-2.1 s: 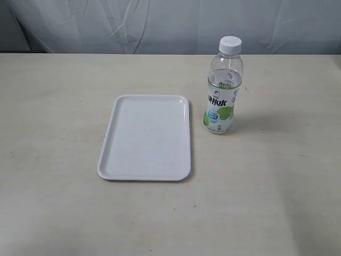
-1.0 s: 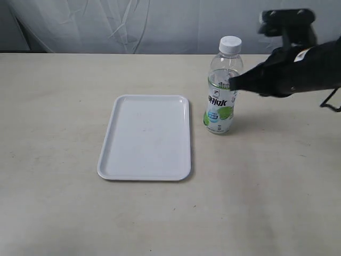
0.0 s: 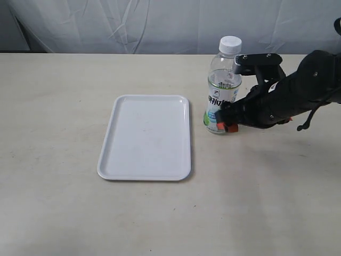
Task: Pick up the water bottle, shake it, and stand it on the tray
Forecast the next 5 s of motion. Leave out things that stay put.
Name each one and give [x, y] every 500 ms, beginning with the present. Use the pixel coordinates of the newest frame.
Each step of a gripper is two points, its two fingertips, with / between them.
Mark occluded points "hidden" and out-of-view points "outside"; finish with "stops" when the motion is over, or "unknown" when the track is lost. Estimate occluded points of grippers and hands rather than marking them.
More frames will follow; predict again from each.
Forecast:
clear plastic water bottle: [223, 87] [224, 87] [222, 86] [216, 84] [209, 82] [217, 79] [224, 76] [192, 94] [182, 85] [194, 60] [202, 58]
robot's right gripper: [222, 125]/[252, 119] [216, 96]/[259, 89] [210, 110]/[251, 100] [191, 89]/[232, 77] [193, 86]/[219, 79] [194, 92]/[222, 84] [187, 80]/[221, 78] [179, 126]/[207, 99] [168, 103]/[201, 77] [134, 80]/[172, 59] [175, 33]/[219, 14]

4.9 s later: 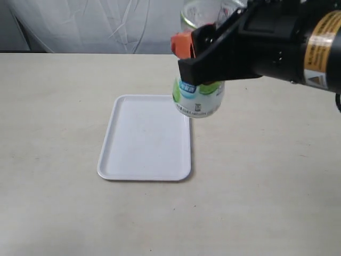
clear plastic water bottle: [204, 41] [194, 130] [192, 52] [208, 96] [214, 78] [184, 62] [199, 23] [189, 32] [169, 63] [190, 78] [160, 77]
robot's right gripper: [175, 41]/[218, 22] [171, 140]/[202, 121] [163, 55]/[205, 40] [153, 78]/[192, 60] [163, 105]/[199, 80] [134, 94]/[173, 70] [177, 3]/outside [156, 92]/[196, 71] [161, 112]/[197, 90] [144, 97]/[179, 76] [133, 83]/[157, 68]

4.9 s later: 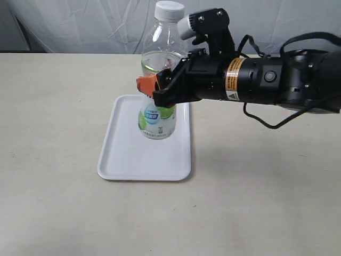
clear plastic water bottle: [162, 73] [152, 94] [148, 98] [144, 101] stops
robot's right gripper: [137, 85]/[163, 71] [134, 104]/[155, 84] [129, 113]/[149, 93] [124, 117]/[153, 95] [170, 129]/[180, 123] [243, 122]/[244, 122] [283, 82]/[284, 82] outside outside stops

